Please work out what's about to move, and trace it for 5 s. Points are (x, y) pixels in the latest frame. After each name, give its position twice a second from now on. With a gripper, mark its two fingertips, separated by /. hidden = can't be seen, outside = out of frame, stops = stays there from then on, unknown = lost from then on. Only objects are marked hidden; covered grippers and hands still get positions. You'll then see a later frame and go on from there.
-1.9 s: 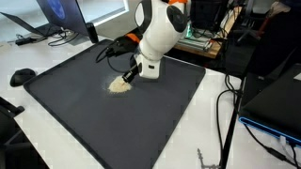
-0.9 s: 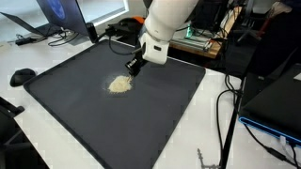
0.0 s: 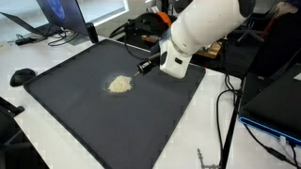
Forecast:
thin wooden stick: (138, 74) (137, 83) (137, 88) (134, 88) (128, 85) (122, 81) (117, 76) (111, 70) (111, 68) (108, 68) (105, 72)
gripper: (140, 71)/(142, 70) (140, 83)/(142, 81) (143, 89)/(145, 88) (141, 93)/(143, 92) (126, 89)/(128, 87) (117, 78)/(120, 77) (111, 72)/(113, 71) (107, 65)/(109, 64) (106, 63)/(108, 63) (103, 63)/(105, 63) (100, 67)/(102, 66)

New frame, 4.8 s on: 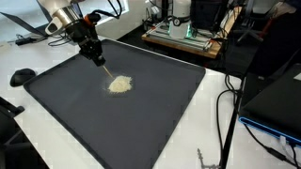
thin wooden stick: (106, 70) (103, 74) (100, 76) (98, 79) (95, 79) (93, 73) (103, 64) (115, 59) (120, 54) stops
gripper: (102, 65)/(103, 64) (98, 69)/(99, 69) (97, 75)/(98, 74) (97, 78)/(97, 78) (92, 75)/(92, 75) (91, 68)/(91, 68) (101, 59)/(100, 59) (113, 54)/(113, 53) (120, 47)/(120, 47) (121, 49)/(122, 50) (118, 47)/(119, 48)

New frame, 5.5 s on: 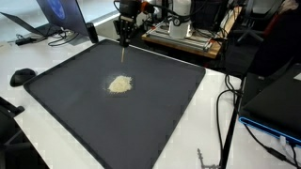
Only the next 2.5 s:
thin wooden stick: (123, 53) (127, 54) (131, 57) (135, 61) (132, 58) (122, 49)
gripper: (123, 47)/(125, 47) (127, 48)/(129, 48) (132, 50)/(134, 51) (136, 56)/(138, 57) (131, 51)/(134, 52) (117, 40)/(120, 40)

